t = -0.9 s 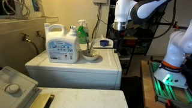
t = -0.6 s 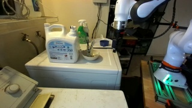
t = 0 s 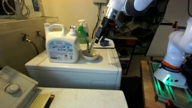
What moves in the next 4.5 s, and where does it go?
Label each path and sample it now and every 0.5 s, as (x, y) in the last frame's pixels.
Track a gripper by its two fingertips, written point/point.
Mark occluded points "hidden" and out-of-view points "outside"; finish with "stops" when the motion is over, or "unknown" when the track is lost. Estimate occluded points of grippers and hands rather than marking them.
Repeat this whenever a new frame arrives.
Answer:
clear glass holding pens: (90, 50) (90, 50) (90, 50) (92, 42) (95, 34) (97, 35) (101, 33) (105, 33) (106, 36) (105, 38)
gripper: (101, 42)/(96, 43) (94, 45)/(89, 48) (90, 48)/(86, 50) (90, 43)/(86, 45) (97, 31)/(93, 32) (101, 32)/(96, 33) (102, 32)/(97, 32) (107, 31)/(103, 31) (108, 34)/(104, 34) (107, 36)/(103, 36)

